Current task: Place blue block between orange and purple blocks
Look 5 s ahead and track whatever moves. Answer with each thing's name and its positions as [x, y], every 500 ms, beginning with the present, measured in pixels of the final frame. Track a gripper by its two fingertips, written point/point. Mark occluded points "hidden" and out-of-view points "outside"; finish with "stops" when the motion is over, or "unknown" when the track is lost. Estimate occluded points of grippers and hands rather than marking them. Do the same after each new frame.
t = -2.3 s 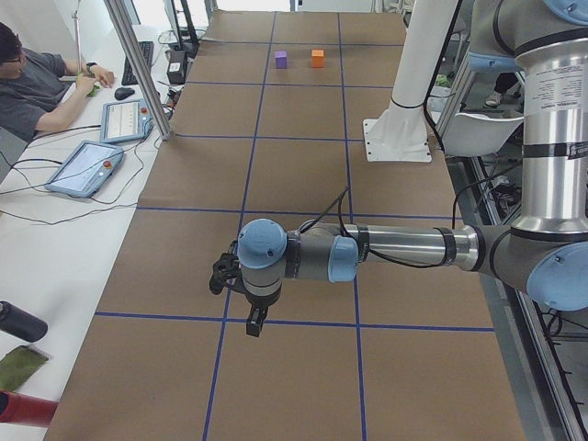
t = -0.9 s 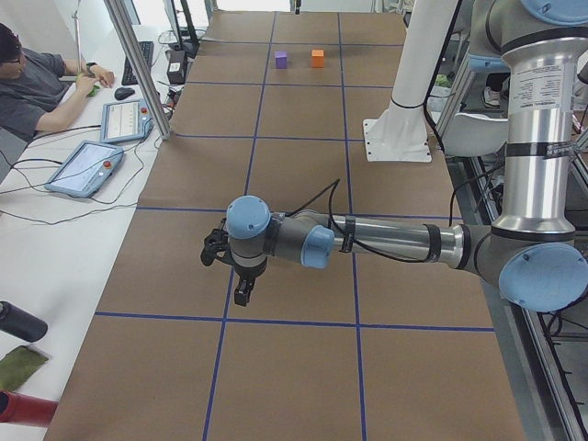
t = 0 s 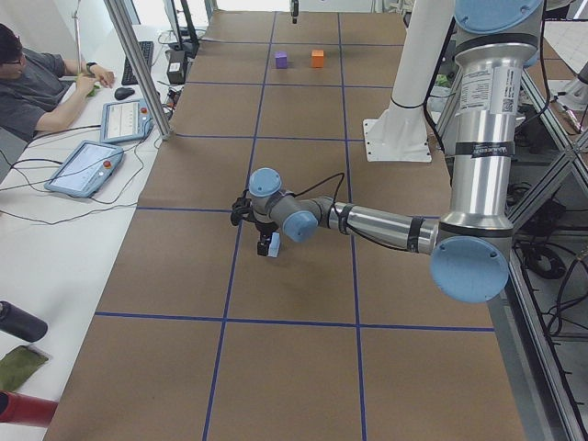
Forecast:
light blue block: [270, 244] [270, 244] [271, 227] [271, 200] [274, 176] [281, 160] [288, 143] [293, 131] stops
robot's left gripper: [265, 254]/[272, 231] [264, 254]/[271, 232] [263, 252]/[268, 236] [261, 224]/[265, 212] [273, 173]/[274, 163] [282, 144]/[282, 135] [289, 136]/[289, 128] [290, 135]/[290, 121] [276, 140]/[279, 124] [254, 197]/[265, 178] [229, 263]/[248, 241]
robot's right gripper: [294, 25]/[292, 18] [294, 25]/[292, 18] [294, 25]/[292, 19] [294, 25]/[292, 19] [291, 28]/[290, 21] [289, 30]/[289, 23] [289, 30]/[289, 23] [289, 31]/[288, 25] [285, 39]/[283, 33] [283, 61]/[281, 55] [290, 85]/[288, 76]

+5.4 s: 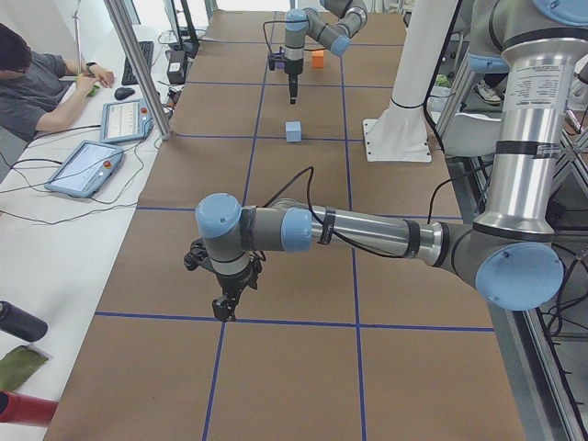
light blue block: [293, 131] [293, 131] [293, 131] [293, 131] [286, 105] [277, 71] [283, 64] [291, 61] [298, 58] stops
robot's left gripper: [231, 316]/[252, 288] [247, 332]/[265, 301] [255, 329]/[273, 298] [259, 330]/[276, 299] [272, 339]/[286, 306] [275, 333]/[283, 298] [273, 328]/[280, 293] stops
robot's right gripper: [292, 103]/[291, 93] [293, 125]/[291, 113] [294, 138]/[292, 125] [293, 139]/[292, 130] [287, 123]/[286, 116] [275, 79]/[275, 73] [288, 54]/[288, 48] [296, 54]/[297, 49] [297, 64]/[298, 59] [298, 65]/[298, 57] [295, 48]/[294, 40]

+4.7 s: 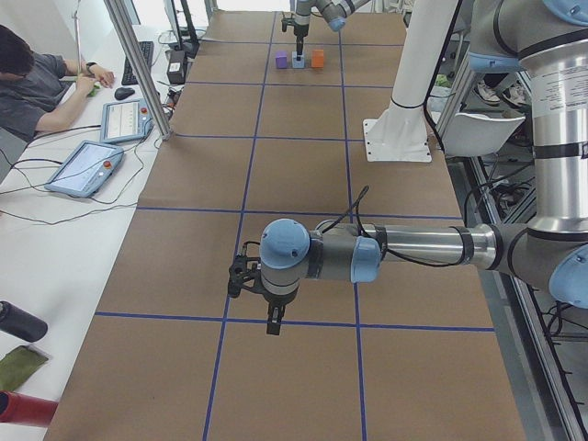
robot's right gripper: [297, 62]/[297, 53] [295, 34]/[293, 26] [303, 12]/[300, 5] stops

